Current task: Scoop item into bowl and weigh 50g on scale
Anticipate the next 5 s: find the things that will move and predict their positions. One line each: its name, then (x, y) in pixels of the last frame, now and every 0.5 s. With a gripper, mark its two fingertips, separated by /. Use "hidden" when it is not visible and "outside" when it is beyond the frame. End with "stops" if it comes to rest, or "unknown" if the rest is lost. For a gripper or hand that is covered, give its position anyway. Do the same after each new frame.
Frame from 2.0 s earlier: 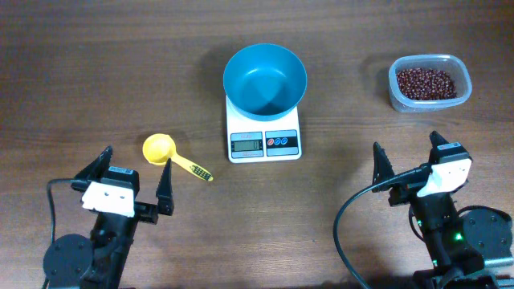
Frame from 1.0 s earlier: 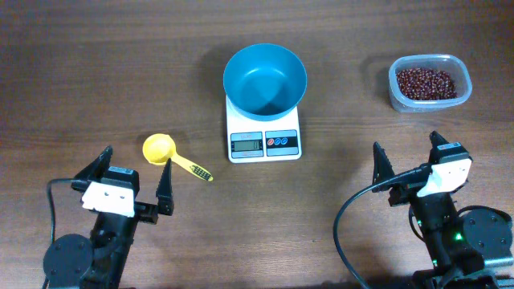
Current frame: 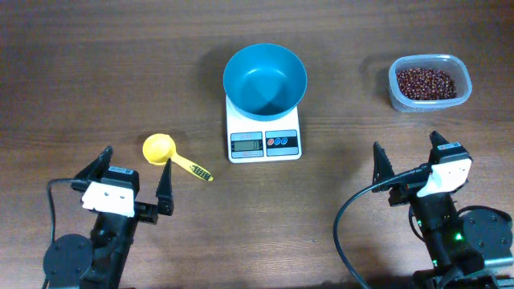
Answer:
yellow measuring scoop: (172, 157) (172, 157) (172, 157) (172, 157) (172, 157) (172, 157) (172, 157) (169, 157) (161, 159) (160, 164) (185, 180)
robot's left gripper: (111, 148)/(168, 159) (111, 148)/(168, 159) (137, 142)/(190, 167) (111, 153)/(167, 158) (137, 176)/(185, 180) (102, 185)/(153, 166) (109, 189)/(151, 157) (103, 190)/(141, 153) (150, 163)/(159, 153) (120, 185)/(120, 185) (174, 217)/(174, 217)
robot's right gripper: (377, 144)/(430, 134) (377, 144)/(430, 134) (377, 144)/(430, 134) (377, 144)/(430, 134) (377, 144)/(430, 134) (377, 144)/(430, 134) (377, 144)/(430, 134) (377, 144)/(430, 134) (377, 144)/(430, 134) (377, 144)/(430, 134) (349, 160)/(365, 156)

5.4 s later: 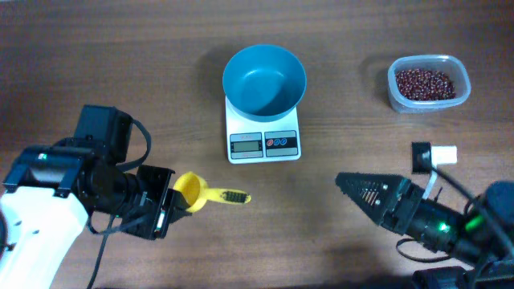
yellow measuring scoop: (205, 193) (228, 168) (264, 173) (264, 184) (263, 175) (262, 178) (261, 181) (269, 179) (283, 175) (286, 181) (296, 159)
robot's left gripper: (191, 212)/(191, 212) (210, 184)/(210, 184) (247, 187)/(247, 187) (248, 198)/(248, 198) (247, 189)/(247, 189) (244, 195)/(244, 195) (244, 195)/(244, 195) (243, 199)/(243, 199) (223, 164)/(248, 142) (139, 210)/(189, 184) (135, 219)/(186, 193)
robot's right gripper: (340, 177)/(347, 185) (284, 192)/(298, 187) (270, 181)/(278, 180) (274, 177)/(277, 177) (274, 183)/(281, 183) (273, 185)/(279, 185) (275, 187)/(277, 187) (275, 187)/(276, 187) (281, 183)/(281, 183) (309, 202)/(309, 201) (333, 169)/(333, 169)

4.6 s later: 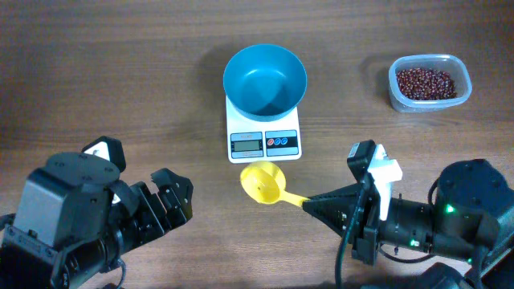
yellow measuring scoop: (276, 189) (300, 152) (313, 137) (355, 109) (388, 115) (394, 103) (397, 96) (397, 97) (396, 98) (412, 108) (408, 105)
robot's left gripper: (139, 210)/(189, 184) (135, 219)/(186, 193) (128, 236)/(181, 209) (97, 232)/(138, 189) (195, 147)/(203, 146) (276, 143)/(276, 143) (277, 136)/(277, 136) (277, 134)/(277, 134) (274, 140)/(274, 140) (224, 139)/(224, 139) (134, 165)/(200, 172)
robot's right gripper: (305, 202)/(305, 202) (335, 167)/(335, 167) (351, 157)/(351, 157) (380, 129)/(380, 129) (407, 133)/(408, 133) (413, 116)/(413, 116) (412, 112)/(412, 112) (412, 112)/(412, 112) (412, 113)/(412, 113) (426, 122)/(426, 122) (417, 117)/(418, 117)

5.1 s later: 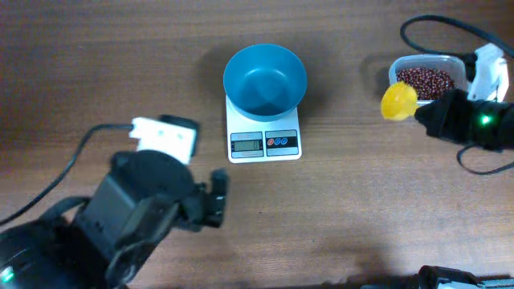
yellow measuring scoop: (407, 104) (415, 86) (424, 67) (436, 67) (465, 66) (469, 62) (458, 67) (459, 64) (453, 73) (447, 81) (441, 87)
robot's left gripper: (164, 154)/(227, 170) (155, 155)/(212, 192) (151, 157)/(209, 186) (160, 162)/(213, 201) (159, 164)/(212, 203) (159, 164)/(212, 203) (142, 173)/(196, 211) (172, 141)/(201, 187) (164, 139)/(195, 185) stops
robot's right gripper: (421, 109)/(421, 109) (436, 77)/(436, 77) (436, 76)/(436, 76) (436, 77)/(436, 77) (469, 74)/(470, 74) (474, 74)/(474, 74) (462, 70)/(462, 70) (458, 66)/(458, 66) (460, 77)/(460, 77) (444, 86)/(444, 86) (435, 88)/(436, 88)

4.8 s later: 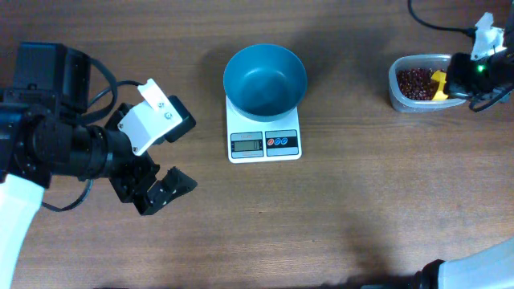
yellow measuring scoop: (443, 86) (438, 88) (433, 91) (430, 92) (434, 88) (447, 81) (453, 66) (391, 61) (310, 62) (284, 60) (286, 47)
robot's right gripper: (447, 89)/(447, 89) (427, 91)/(427, 92) (438, 96)/(438, 96) (437, 103)/(437, 103) (447, 96)/(447, 97) (468, 97)/(468, 97) (472, 84)/(472, 84) (409, 69)/(408, 69) (326, 80)/(325, 80) (306, 73)/(306, 73) (307, 59)/(307, 59)

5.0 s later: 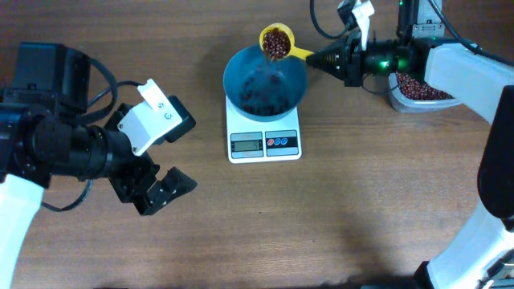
yellow measuring scoop: (286, 47) (285, 53) (289, 52) (290, 51) (290, 55) (292, 61) (292, 55) (292, 49) (332, 55) (432, 79) (457, 74)
robot's right gripper: (307, 59)/(307, 59) (308, 65)/(308, 65) (313, 63)/(313, 63) (310, 66)/(310, 66) (313, 71)/(313, 71) (311, 66)/(311, 66) (307, 71)/(307, 71) (308, 64)/(308, 64) (477, 45)/(477, 45) (438, 86)/(438, 86) (470, 82)/(470, 82)

